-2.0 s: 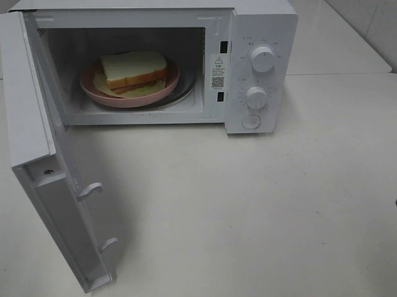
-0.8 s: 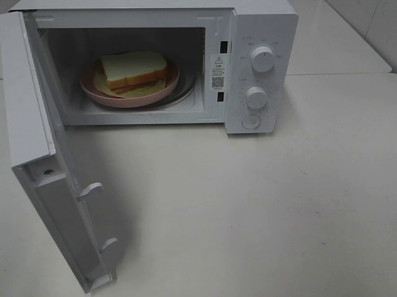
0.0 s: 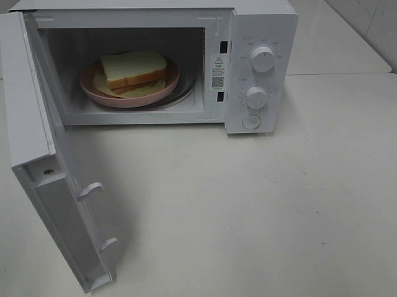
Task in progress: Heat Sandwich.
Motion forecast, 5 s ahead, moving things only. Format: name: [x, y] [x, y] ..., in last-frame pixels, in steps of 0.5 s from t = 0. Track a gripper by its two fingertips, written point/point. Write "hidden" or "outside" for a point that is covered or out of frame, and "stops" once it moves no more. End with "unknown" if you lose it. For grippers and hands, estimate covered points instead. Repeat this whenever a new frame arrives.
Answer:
white microwave door: [52, 141] [52, 141] [52, 141] [52, 141] [52, 141] [52, 141] [52, 141] [52, 141] [52, 141] [52, 141] [62, 139]

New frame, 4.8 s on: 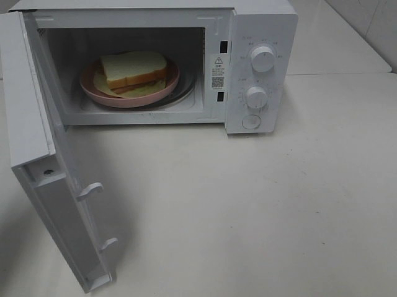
white microwave door: [52, 141] [76, 135] [117, 104] [121, 91] [126, 78] [126, 77] [126, 76] stops
left gripper: outside [38, 110]/[41, 116] [79, 100]/[82, 106] [109, 92]/[113, 97] [139, 84]/[143, 88] [157, 75]/[161, 78] [173, 67]/[178, 69] [182, 64]/[187, 67] [181, 68]/[186, 70] [178, 90]/[182, 93] [152, 126]/[156, 129]

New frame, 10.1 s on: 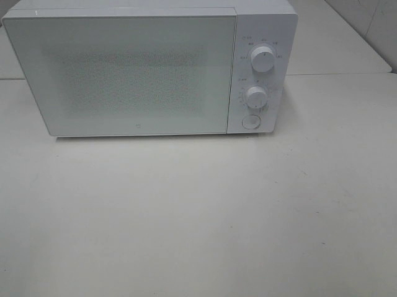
right gripper: outside outside outside outside outside [352, 97]/[384, 93] [312, 107]/[353, 106] [272, 118]/[323, 119] [247, 123]/[300, 125] [253, 111]/[302, 113] [248, 96]/[294, 98]

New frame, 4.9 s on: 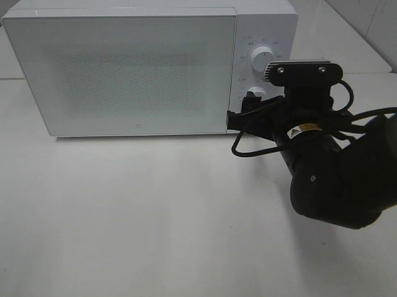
right gripper: [249, 97]/[296, 98] [242, 96]/[287, 98] [234, 95]/[278, 97] [231, 95]/[274, 97] [232, 95]/[275, 97] [237, 95]/[273, 97] [243, 95]/[268, 97] [246, 95]/[267, 98] [246, 94]/[266, 99] [249, 91]/[263, 103] [252, 88]/[261, 106]

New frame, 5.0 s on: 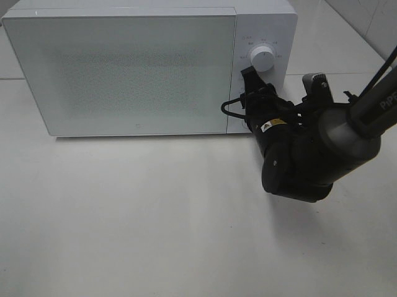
right gripper: [252, 88]/[261, 106] [255, 87]/[258, 107] [257, 87]/[255, 108] [254, 82]/[254, 112] [249, 77]/[252, 118] [233, 97]/[237, 116] [218, 131]/[223, 114] [242, 151]/[251, 128] [286, 162]/[310, 126] [345, 170]/[388, 129] outside

